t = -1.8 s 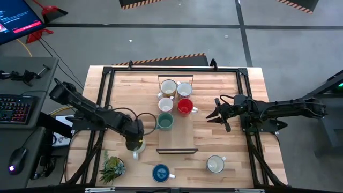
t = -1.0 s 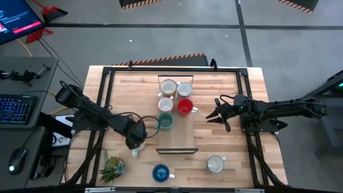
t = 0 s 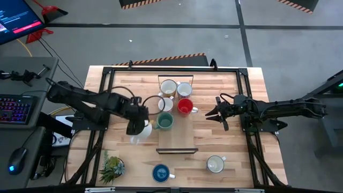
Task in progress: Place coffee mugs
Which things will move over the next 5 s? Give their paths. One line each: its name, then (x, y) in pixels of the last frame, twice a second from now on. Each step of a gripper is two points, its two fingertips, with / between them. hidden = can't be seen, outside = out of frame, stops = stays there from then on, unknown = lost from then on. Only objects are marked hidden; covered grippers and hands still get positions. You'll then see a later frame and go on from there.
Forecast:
white mug with olive interior: (143, 131) (147, 137) (153, 143) (154, 142) (155, 142) (155, 142) (158, 142) (162, 142) (165, 141) stops
robot's left gripper: (142, 119)/(142, 119) (149, 125)/(149, 126) (155, 132)/(155, 132) (157, 131)/(157, 131) (158, 128)/(158, 128) (160, 132)/(160, 132) (163, 132)/(162, 132) (167, 134)/(167, 134) (170, 136)/(170, 136) (173, 136)/(173, 136) (174, 136)/(173, 137)

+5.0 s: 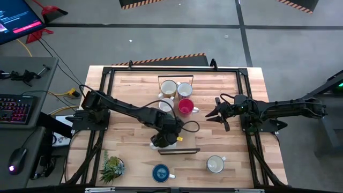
robot's left gripper: (174, 136)/(173, 137) (176, 134)/(175, 135) (175, 134)/(174, 135) (174, 134)/(173, 135) (175, 133)/(173, 135) (175, 130)/(172, 134) (155, 117)/(153, 121) (134, 104)/(134, 109) (127, 106)/(128, 110) (137, 115)/(137, 118) (140, 127)/(139, 130)
robot's right gripper: (206, 119)/(205, 117) (206, 120)/(205, 117) (206, 120)/(205, 117) (206, 120)/(206, 118) (207, 121)/(206, 119) (207, 121)/(206, 119) (207, 121)/(206, 119) (207, 122)/(206, 120) (207, 122)/(206, 119) (206, 119)/(206, 117) (211, 126)/(210, 123)

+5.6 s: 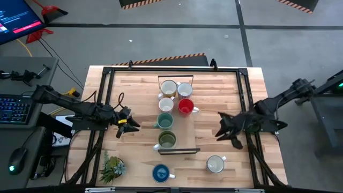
white mug with blue pattern: (215, 164) (215, 164) (215, 164) (215, 164) (216, 154) (217, 145) (215, 133) (204, 122) (198, 121) (190, 123) (190, 122)
robot's right gripper: (217, 140)/(216, 137) (214, 153)/(213, 150) (213, 158)/(213, 156) (213, 159)/(213, 157) (213, 158)/(213, 157) (216, 151)/(216, 151) (217, 126)/(217, 126) (206, 115)/(206, 115) (198, 114)/(198, 114) (189, 117)/(189, 117) (189, 115)/(189, 115)

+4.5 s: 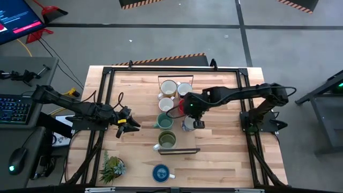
robot's left gripper: (140, 127)/(139, 130) (140, 127)/(139, 131) (140, 127)/(139, 130) (140, 127)/(139, 131) (140, 128)/(139, 131) (140, 128)/(139, 131) (140, 128)/(139, 131) (138, 133)/(136, 136) (135, 137)/(132, 142) (146, 149)/(144, 154) (152, 165)/(151, 170)
robot's right gripper: (189, 117)/(189, 117) (189, 115)/(189, 115) (188, 116)/(188, 116) (188, 116)/(188, 116) (188, 117)/(188, 115) (189, 116)/(188, 113) (187, 139)/(186, 136) (188, 152)/(187, 149) (205, 132)/(205, 129) (218, 124)/(218, 121) (222, 125)/(222, 122)

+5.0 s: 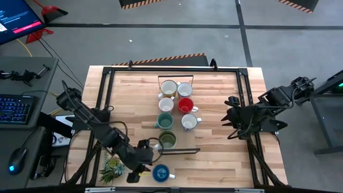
white mug with blue interior: (161, 173) (161, 173) (161, 173) (161, 174) (162, 175) (161, 175) (157, 175) (155, 175) (162, 174) (173, 175) (184, 176)
robot's left gripper: (152, 165)/(151, 170) (155, 165)/(155, 169) (156, 165)/(157, 169) (156, 165)/(157, 169) (161, 166)/(162, 170) (159, 166)/(160, 169) (158, 167)/(158, 167) (152, 166)/(152, 166) (163, 158)/(163, 158) (181, 161)/(181, 161) (191, 164)/(191, 164)
robot's right gripper: (222, 125)/(222, 122) (224, 125)/(224, 122) (225, 124)/(225, 121) (226, 124)/(225, 121) (226, 124)/(225, 121) (226, 124)/(225, 121) (226, 124)/(225, 121) (226, 123)/(225, 120) (226, 123)/(225, 120) (227, 121)/(227, 118) (228, 120)/(228, 117)

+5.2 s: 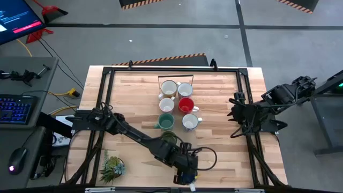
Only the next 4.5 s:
white mug with olive interior: (168, 140) (167, 140) (167, 140) (167, 139) (166, 137) (166, 135) stops
white mug with blue interior: (188, 176) (186, 174) (185, 173) (183, 170) (183, 166) (182, 169) (182, 176) (181, 182) stops
robot's left gripper: (191, 166)/(191, 166) (191, 168)/(191, 168) (187, 169)/(187, 169) (185, 160)/(185, 160) (184, 155)/(184, 155) (184, 152)/(184, 152) (182, 155)/(182, 155) (185, 169)/(185, 169) stops

